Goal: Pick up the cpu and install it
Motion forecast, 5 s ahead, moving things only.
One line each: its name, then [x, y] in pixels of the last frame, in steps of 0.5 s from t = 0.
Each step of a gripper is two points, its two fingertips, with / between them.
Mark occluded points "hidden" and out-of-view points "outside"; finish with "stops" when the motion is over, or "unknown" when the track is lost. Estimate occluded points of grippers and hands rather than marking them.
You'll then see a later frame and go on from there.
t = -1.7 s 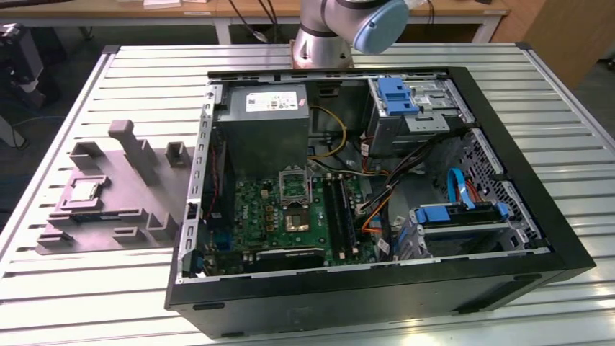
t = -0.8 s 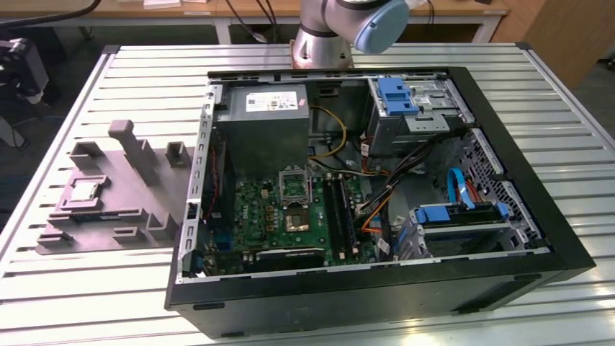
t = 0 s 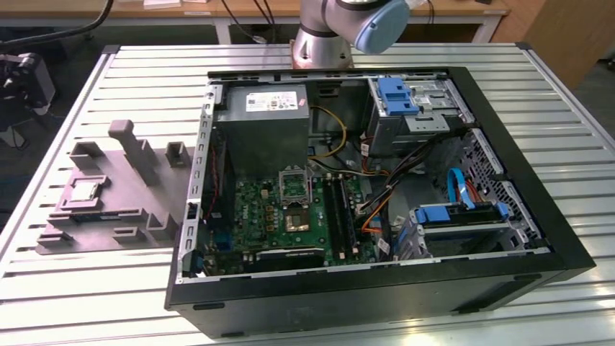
gripper: [52, 134]/[14, 137] [56, 139]/[18, 142] [58, 142]/[21, 145] [60, 144]/[23, 146] [64, 148]/[27, 151] [67, 151]/[31, 154] [67, 152]/[31, 155] [67, 152]/[31, 155] [69, 153]/[33, 156] [72, 158]/[37, 160] [76, 161]/[41, 164]

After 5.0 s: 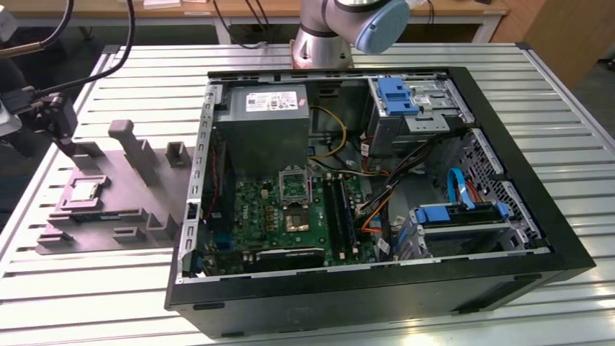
gripper: [76, 161]/[41, 164] [79, 164]/[45, 167] [82, 168]/[48, 171] [85, 172]/[52, 175] [86, 176]/[53, 178] [87, 177]/[54, 180] [88, 180]/[56, 183] [91, 184]/[59, 186] [94, 187]/[63, 189] [97, 190]/[66, 192] [100, 193]/[69, 195]

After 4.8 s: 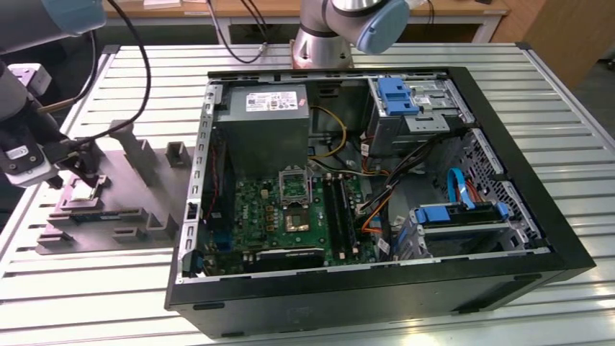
gripper: [99, 192]/[68, 194] [100, 193]/[70, 196] [101, 193]/[68, 196] [103, 193]/[68, 196] [105, 195]/[71, 198] [106, 196]/[72, 199] [107, 197]/[73, 200] [108, 198]/[75, 201] stops

